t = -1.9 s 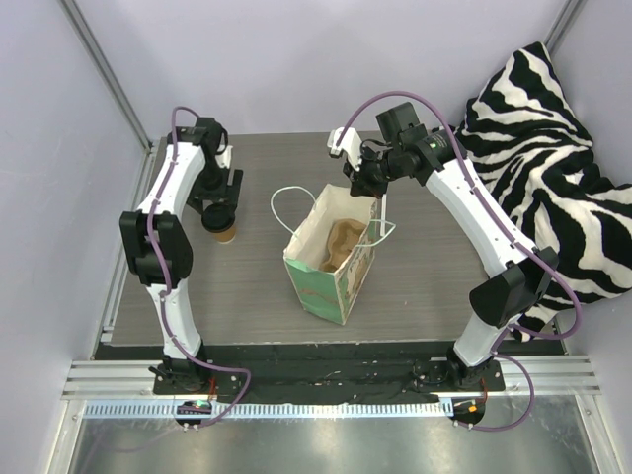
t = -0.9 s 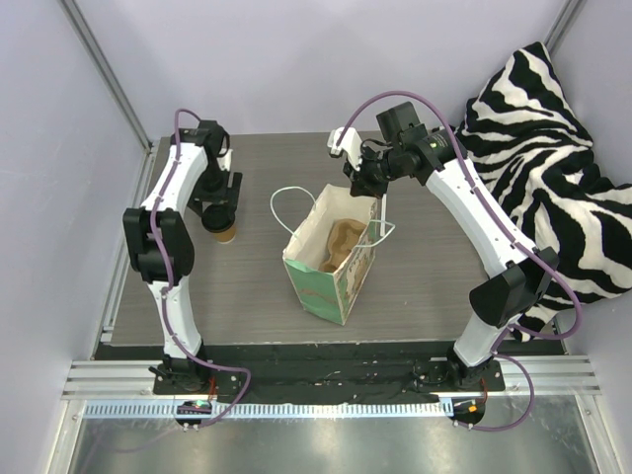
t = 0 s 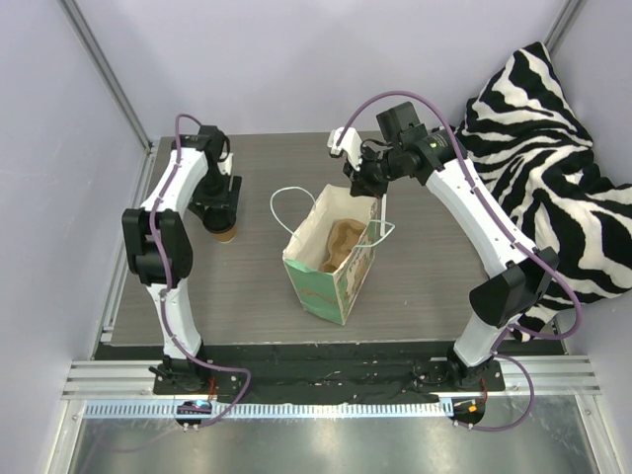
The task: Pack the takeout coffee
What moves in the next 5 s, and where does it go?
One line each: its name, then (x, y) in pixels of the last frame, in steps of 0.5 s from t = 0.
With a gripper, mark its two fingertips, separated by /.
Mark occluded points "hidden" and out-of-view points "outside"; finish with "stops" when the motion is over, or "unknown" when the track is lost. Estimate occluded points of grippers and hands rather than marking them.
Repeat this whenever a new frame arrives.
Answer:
green paper bag: (332, 253) (334, 255) (342, 248) (342, 246) (337, 243) (329, 244) (330, 247) (332, 248) (335, 247) (338, 237) (339, 236)
coffee cup with black lid: (220, 223) (227, 214) (268, 134) (313, 163) (343, 209) (344, 228) (346, 233) (346, 236) (348, 230) (334, 193) (285, 165)
robot's left gripper: (206, 220)/(231, 221) (210, 214)/(235, 215) (237, 130)/(262, 141) (280, 153)/(299, 177) (314, 198)/(328, 226) (316, 220)/(331, 246) (325, 221)/(338, 246) (318, 232)/(329, 258) (317, 224)/(327, 251) (311, 179)/(326, 207) (251, 155)/(273, 183)
robot's right gripper: (352, 192)/(352, 192) (352, 194)/(352, 194) (356, 187)/(356, 187) (362, 184)/(362, 184) (365, 182)/(365, 182) (369, 196)/(369, 196) (368, 205)/(368, 205) (371, 207)/(371, 207) (374, 213)/(374, 213) (378, 213)/(379, 213) (382, 211)/(383, 211)

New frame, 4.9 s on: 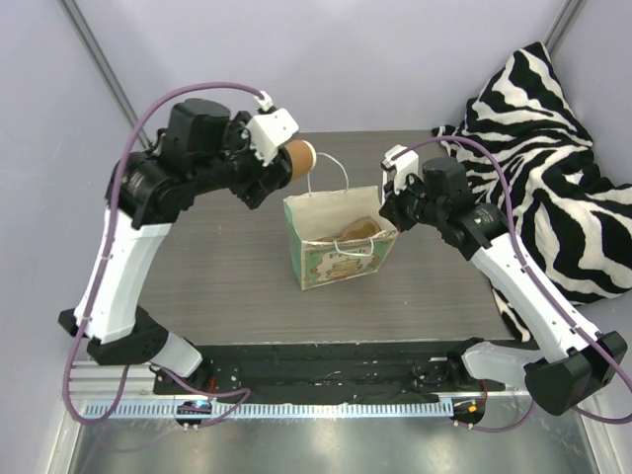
green paper bag: (339, 236) (339, 237) (338, 233) (336, 226) (335, 225) (336, 227) (334, 226) (330, 222) (325, 219) (319, 229) (315, 235)
coffee cup with black lid: (291, 161) (231, 195) (228, 230) (227, 238) (228, 239) (228, 239) (229, 239) (231, 238) (233, 237) hidden hidden
brown pulp cup carrier: (343, 241) (343, 242) (342, 240) hidden hidden hidden hidden hidden (339, 220) (330, 235) (324, 244)
robot's left gripper: (257, 156)/(279, 185) (203, 192)/(227, 210) (210, 228)/(232, 237) (211, 235)/(234, 242) (211, 236)/(234, 243) (211, 236)/(234, 243) (212, 235)/(235, 241) (213, 225)/(243, 233) (227, 150)/(255, 174) (301, 229)/(302, 239) (306, 239)/(306, 245)
robot's right gripper: (382, 211)/(382, 211) (382, 213)/(383, 212) (370, 213)/(394, 191) (348, 201)/(362, 169) (348, 192)/(359, 157) (344, 184)/(348, 153) (346, 179)/(346, 178) (350, 180)/(350, 180) (352, 188)/(352, 188) (344, 201)/(344, 200) (338, 207)/(338, 207)

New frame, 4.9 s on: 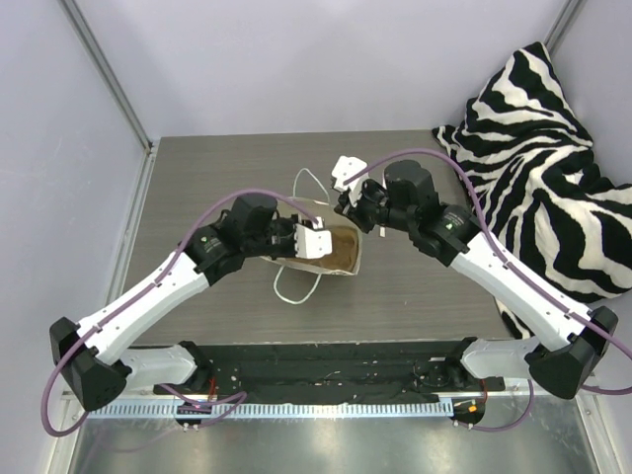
green paper bag: (314, 237) (316, 230) (318, 223) (320, 224) (324, 225) (325, 228) (328, 227) (330, 223) (335, 220) (337, 217) (336, 215)
brown pulp cup carrier: (323, 246) (326, 240) (328, 233) (327, 231) (326, 229) (327, 229) (329, 227) (333, 224) (338, 222) stops
robot's left gripper: (307, 233)/(307, 239) (305, 237)/(309, 246) (308, 217)/(321, 230) (305, 218)/(319, 229) (312, 222)/(332, 235) (320, 232)/(333, 244) (323, 236)/(338, 247) (330, 232)/(345, 242) (337, 231)/(353, 240) (347, 237)/(350, 239) (342, 229)/(342, 229)
robot's right gripper: (337, 207)/(338, 207) (350, 201)/(350, 200) (349, 198)/(349, 198) (350, 197)/(350, 197) (347, 202)/(347, 202) (346, 202)/(347, 202) (351, 199)/(351, 199) (353, 198)/(353, 197) (354, 196)/(354, 196) (357, 196)/(357, 196) (362, 195)/(363, 195)

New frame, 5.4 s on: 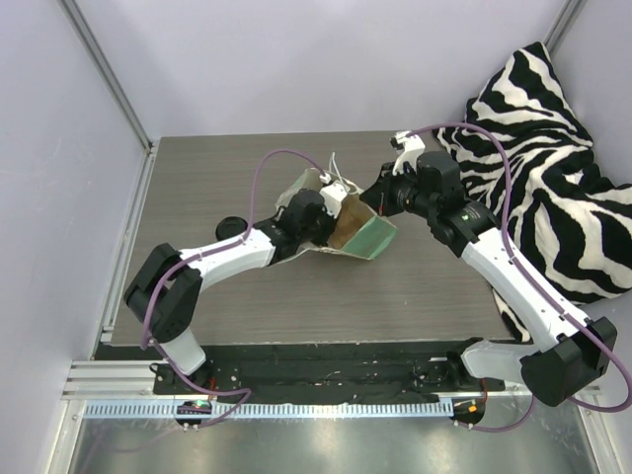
robot's left gripper: (332, 227)/(332, 227) (329, 210)/(341, 218) (334, 204)/(345, 217) (337, 221)/(348, 233) (340, 216)/(354, 230) (344, 228)/(346, 229) (336, 230)/(337, 230) (332, 232)/(336, 246) (339, 229)/(337, 242) (342, 227)/(337, 241) (347, 221)/(343, 234)
robot's right gripper: (364, 195)/(365, 195) (365, 195)/(365, 195) (365, 198)/(365, 198) (363, 202)/(363, 202) (365, 205)/(365, 205) (367, 210)/(367, 210) (369, 199)/(369, 199) (368, 199)/(368, 199) (365, 201)/(366, 201) (361, 207)/(361, 207) (359, 213)/(359, 212)

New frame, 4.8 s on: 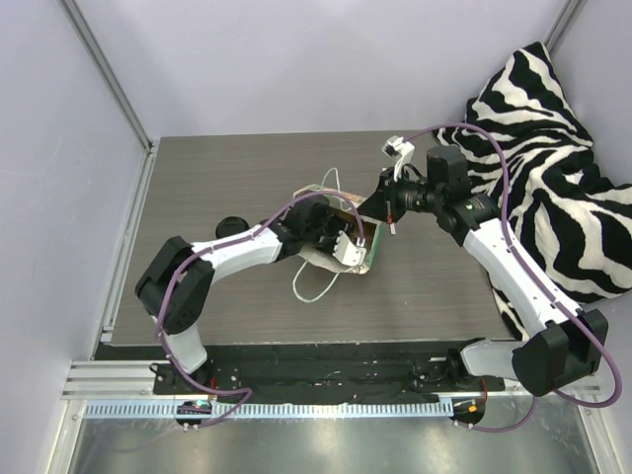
green paper bag: (337, 228) (347, 223) (348, 215) (351, 204) (362, 193) (361, 187) (358, 185) (357, 186) (347, 191) (348, 192) (364, 191)
brown pulp cup carrier: (347, 222) (352, 218) (352, 212) (352, 205) (332, 156) (266, 160) (252, 180) (248, 185) stops
robot's left gripper: (344, 223)/(340, 238) (343, 224)/(343, 226) (336, 221)/(335, 221) (330, 209)/(330, 210) (310, 162)/(310, 163) (247, 155)/(247, 156) (238, 179)/(239, 184) (194, 134)/(213, 146) (197, 195)/(213, 193) (195, 189)/(210, 184) (195, 190)/(210, 183)
robot's right gripper: (358, 209)/(358, 209) (358, 213)/(358, 213) (363, 204)/(363, 204) (370, 188)/(370, 188) (382, 174)/(382, 174) (383, 172)/(383, 171) (382, 169)/(382, 169) (377, 171)/(378, 171) (372, 168)/(372, 168) (372, 172)/(375, 172) (394, 123)/(424, 112)

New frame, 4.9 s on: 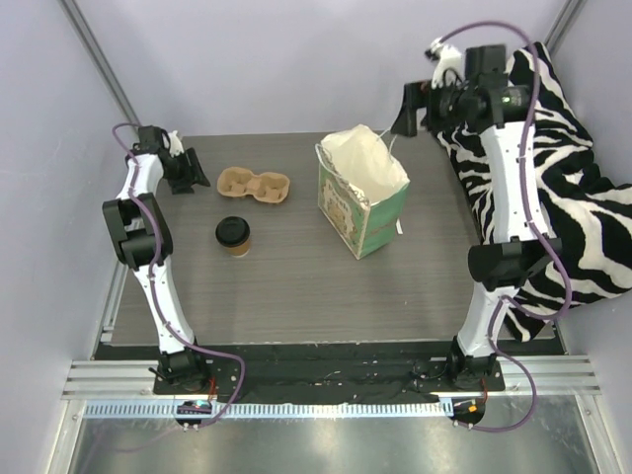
green paper bag: (362, 192) (374, 186) (366, 190) (366, 190) (367, 191) (364, 195) (364, 207) (369, 207) (368, 207) (362, 215) (350, 221)
brown pulp cup carrier: (253, 186) (253, 186) (253, 186) (253, 186) (253, 186) (253, 186) (251, 178) (254, 144) (285, 114) (335, 175) (333, 203)
robot's left gripper: (194, 191)/(209, 184) (196, 190)/(211, 183) (195, 192)/(210, 185) (196, 195)/(211, 189) (195, 192)/(211, 185) (206, 179)/(222, 174) (223, 184)/(225, 183) (205, 121)/(205, 121) (250, 84)/(250, 85) (321, 135)/(321, 136) (331, 171)/(331, 172)
robot's right gripper: (390, 133)/(419, 125) (373, 114)/(392, 82) (368, 133)/(379, 104) (361, 135)/(365, 107) (362, 134)/(363, 133) (357, 139)/(357, 139) (362, 153)/(362, 153) (370, 150)/(371, 150) (378, 151)/(378, 151) (364, 160)/(365, 159) (361, 159)/(361, 159)

